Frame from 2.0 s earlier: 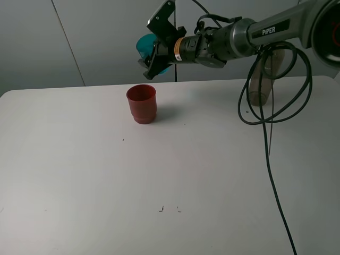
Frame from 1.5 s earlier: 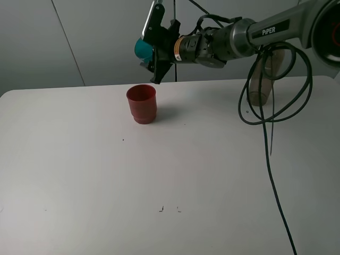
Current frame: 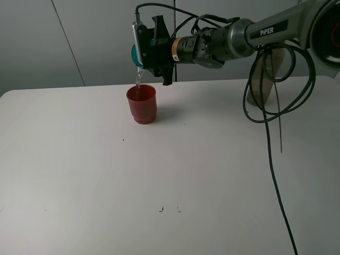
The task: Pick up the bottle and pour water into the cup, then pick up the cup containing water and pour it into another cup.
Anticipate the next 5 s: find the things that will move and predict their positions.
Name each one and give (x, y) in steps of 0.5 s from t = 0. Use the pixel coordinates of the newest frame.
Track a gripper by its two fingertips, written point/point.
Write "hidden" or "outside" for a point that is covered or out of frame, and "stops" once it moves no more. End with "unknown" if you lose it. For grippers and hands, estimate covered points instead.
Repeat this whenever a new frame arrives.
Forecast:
teal translucent cup: (150, 54) (150, 54) (150, 54) (149, 54) (148, 53) (148, 52) (147, 51) (154, 48) (179, 55) (213, 76) (233, 93)
black robot gripper: (147, 68)/(146, 40) (149, 68)/(144, 41) (151, 67)/(142, 41) (153, 65)/(139, 42) (154, 62)/(136, 44) (154, 61)/(134, 45) (147, 61)/(139, 41) (143, 57)/(156, 37) (163, 59)/(186, 48) (196, 77)/(220, 71) (215, 92)/(240, 88)

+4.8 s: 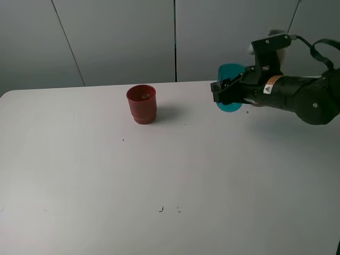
teal translucent cup: (231, 88) (234, 98) (236, 106) (235, 108) (235, 111) stops
black robot gripper: (213, 87)/(238, 83) (217, 98)/(243, 92) (220, 106)/(247, 99) (218, 106)/(245, 100) (218, 109)/(245, 103) (217, 112)/(246, 105) (215, 116)/(250, 105) (221, 126)/(256, 108) (241, 128)/(272, 106) (257, 115)/(287, 96) outside

